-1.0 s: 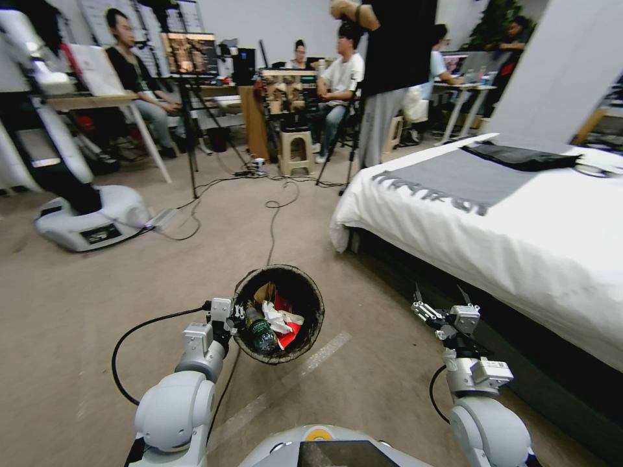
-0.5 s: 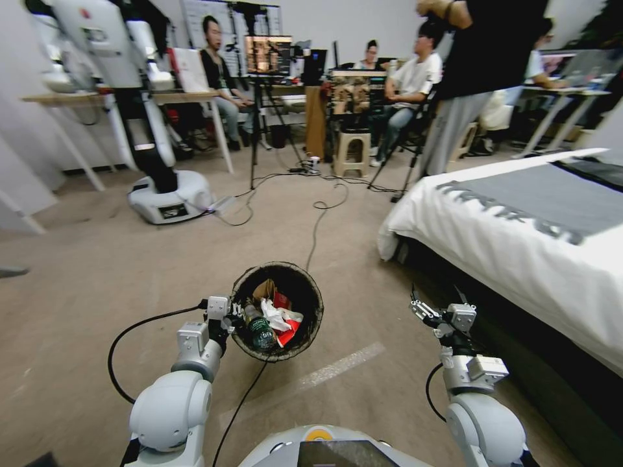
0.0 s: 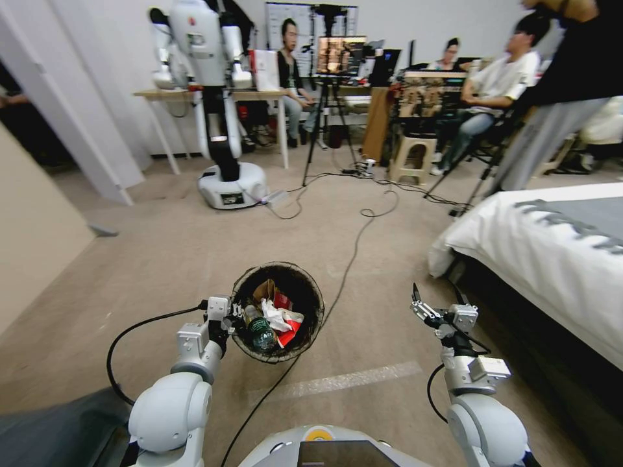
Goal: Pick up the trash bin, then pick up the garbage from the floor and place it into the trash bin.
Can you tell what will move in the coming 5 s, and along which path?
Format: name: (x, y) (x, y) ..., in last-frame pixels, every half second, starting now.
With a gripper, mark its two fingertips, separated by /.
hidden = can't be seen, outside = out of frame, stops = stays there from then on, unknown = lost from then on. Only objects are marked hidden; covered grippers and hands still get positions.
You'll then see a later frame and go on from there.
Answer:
black trash bin with garbage: (277, 312) (279, 313) (279, 315) (288, 322) (296, 332) (295, 337) (293, 341) (291, 343) (290, 342) (295, 337) (295, 337)
robot's left gripper: (240, 294)/(241, 294) (241, 294)/(242, 295) (241, 295)/(241, 295) (255, 306)/(255, 306) (264, 317)/(264, 317) (262, 324)/(263, 324) (260, 331)/(260, 331) (261, 336)/(261, 336) (258, 341)/(271, 339) (248, 334)/(276, 330) (227, 303)/(262, 304)

